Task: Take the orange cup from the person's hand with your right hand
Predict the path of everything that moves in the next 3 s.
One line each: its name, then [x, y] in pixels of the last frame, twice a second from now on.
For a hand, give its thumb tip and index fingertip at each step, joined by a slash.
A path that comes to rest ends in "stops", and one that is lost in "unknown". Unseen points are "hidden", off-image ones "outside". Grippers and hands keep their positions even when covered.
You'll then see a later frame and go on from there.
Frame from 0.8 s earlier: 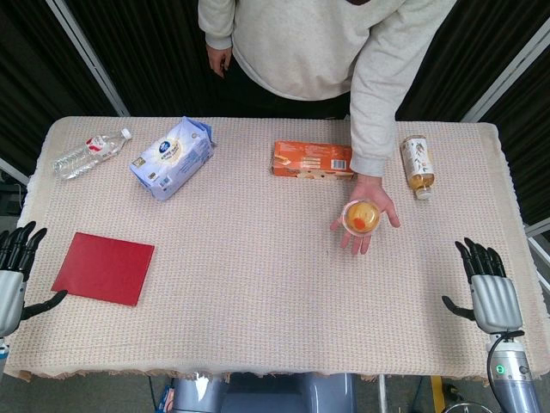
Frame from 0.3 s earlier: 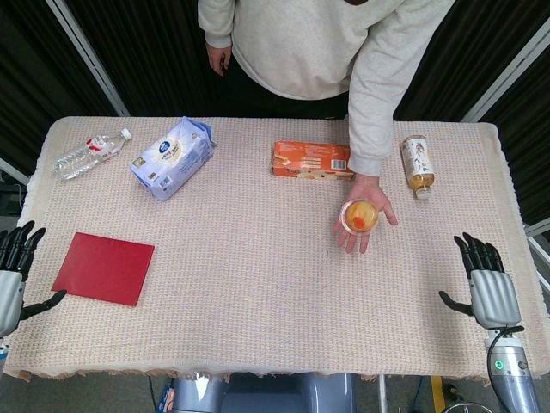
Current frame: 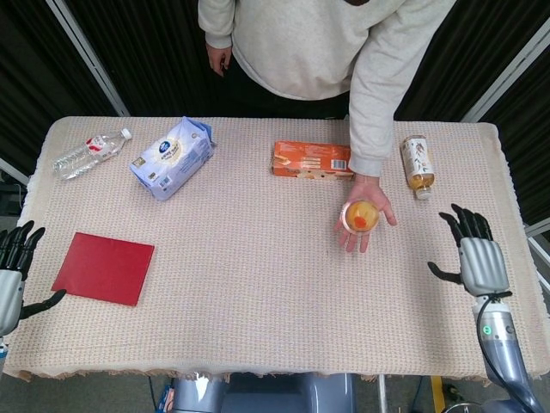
orange jelly cup: [361, 217] [363, 219] [364, 219] [367, 217] [381, 221] [412, 288] [390, 304]
right robot hand: [428, 262]/[439, 213] [388, 236]/[395, 194] [363, 236]/[368, 196] [365, 233]/[370, 198] [379, 237]/[382, 205] [411, 304]/[412, 271] [394, 320]/[392, 273]

